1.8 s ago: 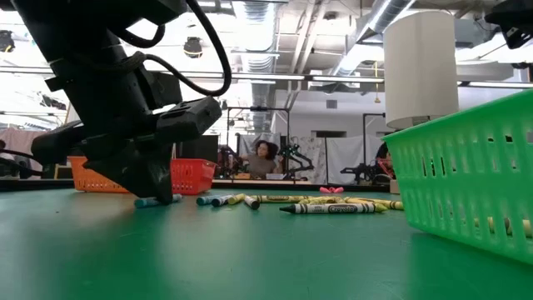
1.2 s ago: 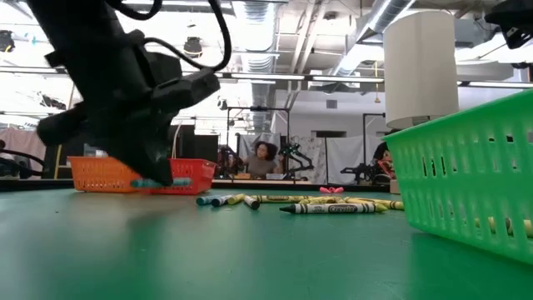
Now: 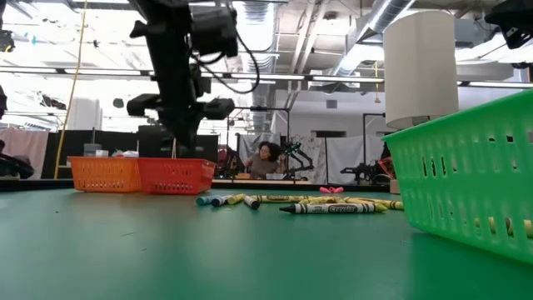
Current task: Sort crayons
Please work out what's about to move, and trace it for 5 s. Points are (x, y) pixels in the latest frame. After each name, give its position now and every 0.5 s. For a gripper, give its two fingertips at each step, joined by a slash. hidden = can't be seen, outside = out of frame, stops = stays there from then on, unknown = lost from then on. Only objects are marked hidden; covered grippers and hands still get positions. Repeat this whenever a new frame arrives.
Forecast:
teal crayon: (211, 200) (211, 200) (211, 200) (211, 200) (211, 200) (211, 200) (211, 200) (210, 200) (209, 200) (208, 199) (213, 183)
robot's left gripper: (191, 149)/(191, 149) (185, 174)/(186, 174) (181, 173)/(193, 173) (216, 129)/(230, 121) (210, 138)/(226, 129) (213, 167)/(231, 163) (202, 167)/(221, 164) (199, 183)/(218, 182) (195, 199)/(213, 199) (204, 203)/(205, 203) (207, 186)/(208, 186)

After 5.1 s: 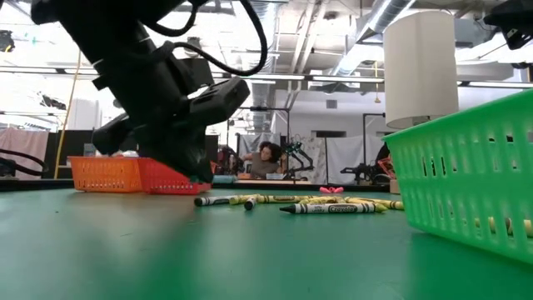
teal crayon: (213, 179) (207, 144) (191, 131) hidden hidden hidden hidden hidden hidden hidden hidden
yellow crayon: (244, 199) (244, 199) (244, 199) (244, 199) (244, 199) (244, 199) (244, 199) (244, 199) (244, 199) (244, 199) (256, 200)
robot's left gripper: (208, 178)/(210, 177) (209, 147)/(210, 147) (197, 131)/(198, 131) (187, 162)/(188, 162) (185, 162)/(193, 163) (185, 150)/(200, 150) (190, 125)/(204, 123) (219, 111)/(231, 103) (224, 138)/(238, 132) (214, 154)/(228, 153) (205, 202)/(221, 205)

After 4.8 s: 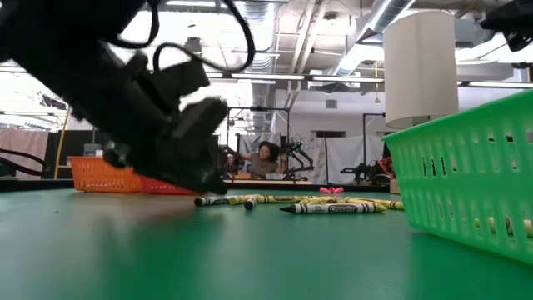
black crayon: (217, 201) (227, 200) (229, 191) (215, 144) (174, 100) (133, 136) hidden hidden hidden hidden hidden
black crayon: (251, 203) (258, 203) (270, 205) stops
yellow crayon: (244, 199) (273, 200) (289, 201) stops
yellow crayon: (286, 199) (306, 199) (316, 199) stops
robot's left gripper: (210, 186)/(226, 187) (202, 212)/(210, 214) (203, 212)/(205, 212) (213, 133)/(214, 132) (171, 88)/(172, 88) (128, 132)/(129, 132) (123, 156)/(125, 156) (118, 154)/(133, 156) (195, 105)/(208, 100) (269, 50)/(281, 31) (304, 100)/(322, 87)

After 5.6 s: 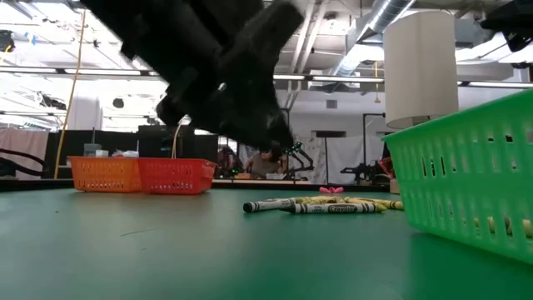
black crayon: (270, 205) (270, 205) (268, 204) (251, 155) (235, 105) (209, 73) (153, 105) (132, 126) hidden hidden hidden
yellow crayon: (289, 201) (289, 201) (285, 201) (282, 201) (279, 201) stops
yellow crayon: (316, 199) (316, 199) (328, 200) stops
robot's left gripper: (275, 141)/(295, 137) (258, 194)/(279, 197) (254, 204)/(257, 205) (278, 185)/(279, 185) (285, 85)/(286, 84) (200, 68)/(201, 68) (139, 98)/(140, 98) (128, 135)/(129, 135) (127, 158)/(128, 158) (125, 157)/(135, 156) (175, 128)/(188, 123)

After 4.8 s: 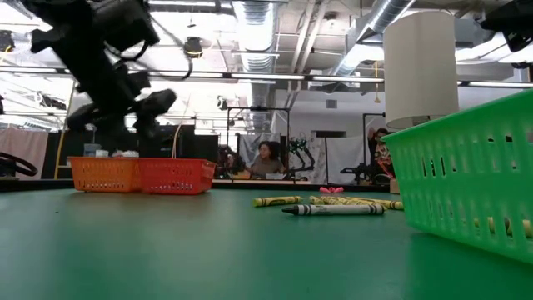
yellow crayon: (277, 201) (277, 201) (277, 201) (277, 201) (278, 201) (282, 201) (286, 201) (306, 175) (352, 111) hidden hidden
yellow crayon: (328, 200) (328, 200) (328, 200) (328, 200) (329, 200) (334, 200) (338, 200) stops
robot's left gripper: (142, 150)/(157, 148) (220, 79)/(229, 67) (255, 107)/(268, 97) (296, 140)/(316, 140) (273, 172)/(292, 174) (268, 214)/(286, 217) (271, 223)/(273, 224) (283, 189)/(284, 189) (343, 111)/(345, 111) (426, 9)/(427, 7) outside

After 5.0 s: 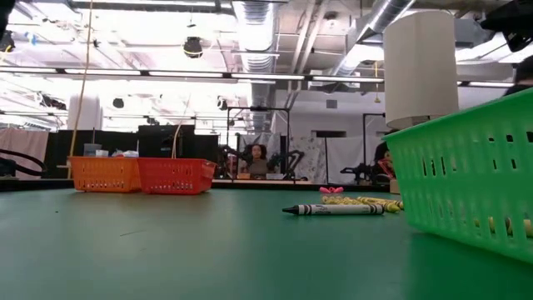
green plastic basket: (469, 173) (469, 173) (469, 173) (469, 174) (468, 175) (466, 176) (460, 176) (456, 176) stops
robot's left gripper: outside outside outside outside outside outside outside (477, 39)/(496, 34) (323, 117)/(342, 116) (309, 192)/(327, 191) (319, 187)/(339, 184)

